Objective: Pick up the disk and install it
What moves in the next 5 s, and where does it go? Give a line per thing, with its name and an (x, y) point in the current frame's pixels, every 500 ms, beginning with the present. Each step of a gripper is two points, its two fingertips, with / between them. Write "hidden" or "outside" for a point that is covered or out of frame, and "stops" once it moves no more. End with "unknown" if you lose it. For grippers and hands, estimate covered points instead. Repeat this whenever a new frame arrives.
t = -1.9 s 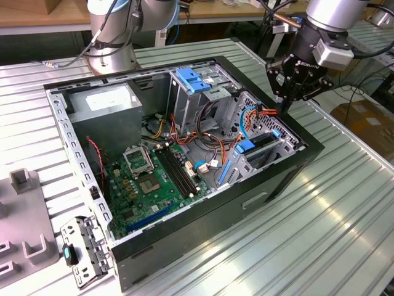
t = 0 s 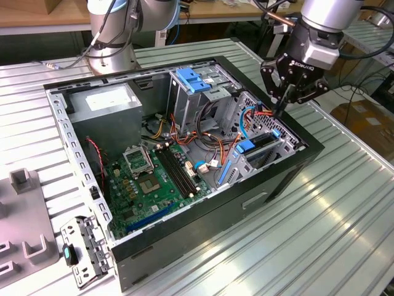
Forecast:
gripper: (275, 111)/(278, 112) (275, 111)/(278, 112) (274, 111)/(278, 113) (274, 111)/(277, 113) (274, 112)/(277, 113) (273, 112)/(276, 114) (270, 113)/(272, 115) (269, 115)/(271, 117) (268, 117)/(270, 119) (269, 122)/(271, 124) (268, 124)/(271, 126)

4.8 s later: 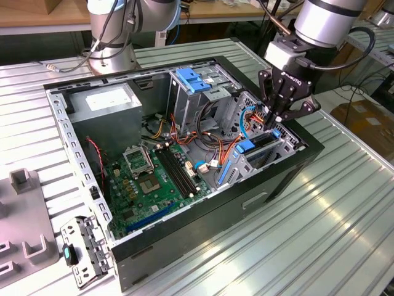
gripper: (269, 123)/(271, 125) (267, 125)/(269, 128) (267, 128)/(269, 130) (266, 129)/(269, 131) (266, 130)/(268, 132) (266, 130)/(268, 132) (265, 131)/(268, 133) (265, 131)/(268, 133) (266, 126)/(271, 131) (267, 126)/(271, 130) (269, 127)/(269, 128)

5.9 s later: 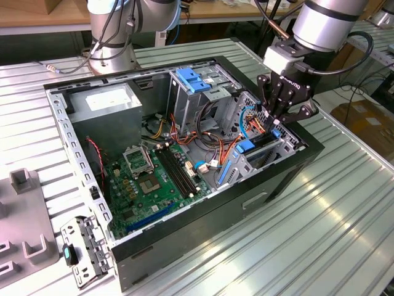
gripper: (269, 128)/(269, 128) (269, 128)/(269, 128) (267, 128)/(267, 129) (265, 129)/(265, 129) (267, 125)/(267, 126) (269, 120)/(270, 120) (266, 113)/(266, 113) (260, 106)/(260, 106) (258, 102)/(258, 102) stops

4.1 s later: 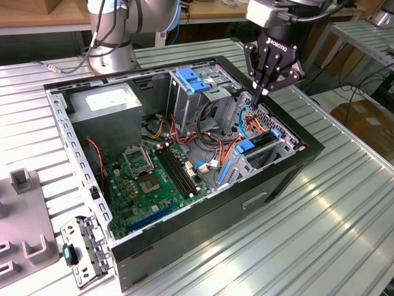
gripper: (258, 101)/(258, 101) (258, 100)/(259, 100) (258, 102)/(258, 102) (256, 103)/(259, 104) (257, 104)/(261, 106) (257, 105)/(263, 108) (256, 108)/(262, 111) (258, 109)/(260, 110) stops

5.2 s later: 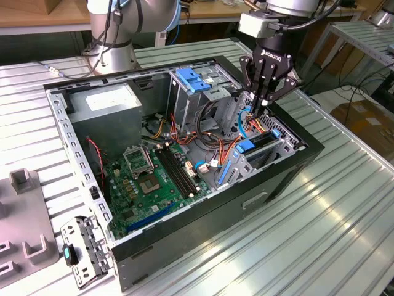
gripper: (256, 112)/(258, 113) (254, 113)/(257, 114) (255, 115)/(258, 117) (260, 122)/(262, 123) (263, 126)/(265, 128) (263, 128)/(265, 129) (262, 128)/(264, 130) (262, 129)/(264, 131) (262, 130)/(264, 132) stops

